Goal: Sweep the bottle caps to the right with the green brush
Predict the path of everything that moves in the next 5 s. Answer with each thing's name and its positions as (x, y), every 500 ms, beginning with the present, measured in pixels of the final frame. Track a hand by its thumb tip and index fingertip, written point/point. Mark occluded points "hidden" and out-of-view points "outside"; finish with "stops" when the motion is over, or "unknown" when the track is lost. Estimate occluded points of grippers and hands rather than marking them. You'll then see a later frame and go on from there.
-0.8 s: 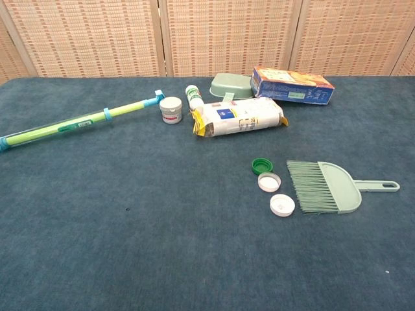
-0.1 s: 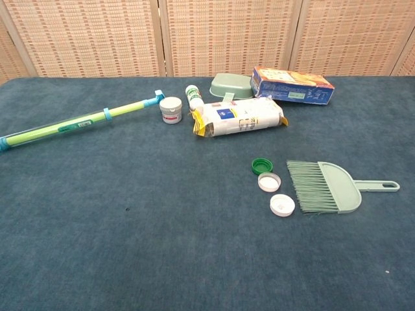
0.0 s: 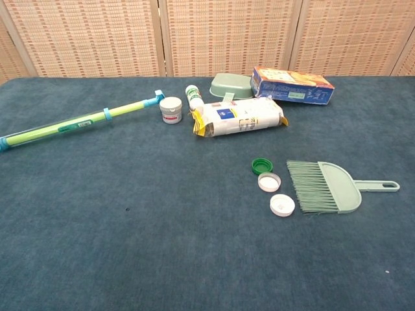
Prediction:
green hand brush: (333, 187) (333, 187) (333, 187) (333, 188) (330, 188) (326, 185) (331, 168) (297, 164) (275, 165) (278, 168) (302, 163)
white bottle cap: (282, 205) (282, 205) (282, 205) (282, 205) (281, 205) (278, 204) (276, 203) (276, 203) (276, 203) (281, 202) (303, 197)
five-fingered robot hand: outside outside (376, 193)/(358, 172) (371, 195)/(358, 179) (368, 193)/(356, 180) (362, 192)/(352, 179) (373, 168)/(360, 154) (332, 153)/(319, 138) (303, 147)/(291, 132) (304, 151)/(292, 137) (328, 147)/(316, 132)

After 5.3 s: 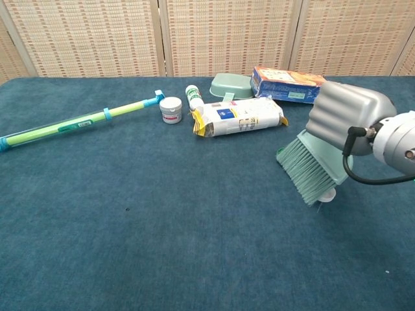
green hand brush: (322, 159) (374, 148) (361, 140) (318, 137) (321, 136) (358, 132) (396, 125) (396, 141) (402, 161) (409, 143) (376, 154)
green bottle cap: (286, 155) (299, 148) hidden hidden hidden hidden (375, 139) hidden (375, 139) (375, 139) hidden
translucent white bottle cap: hidden hidden (346, 157) (346, 157) (346, 157) hidden (396, 153) hidden hidden (396, 153) hidden
white bottle cap: (324, 192) (375, 183) (389, 180) (389, 180) (389, 180) (389, 180) (389, 180) hidden hidden hidden hidden
five-fingered robot hand: (348, 142)/(336, 128) (402, 130)/(390, 116) (387, 120)/(379, 106) (348, 116)/(336, 102) (347, 116)/(335, 103) (377, 113)/(365, 100) outside (414, 121)/(414, 107) (414, 144)/(414, 131) outside (408, 148)/(402, 130)

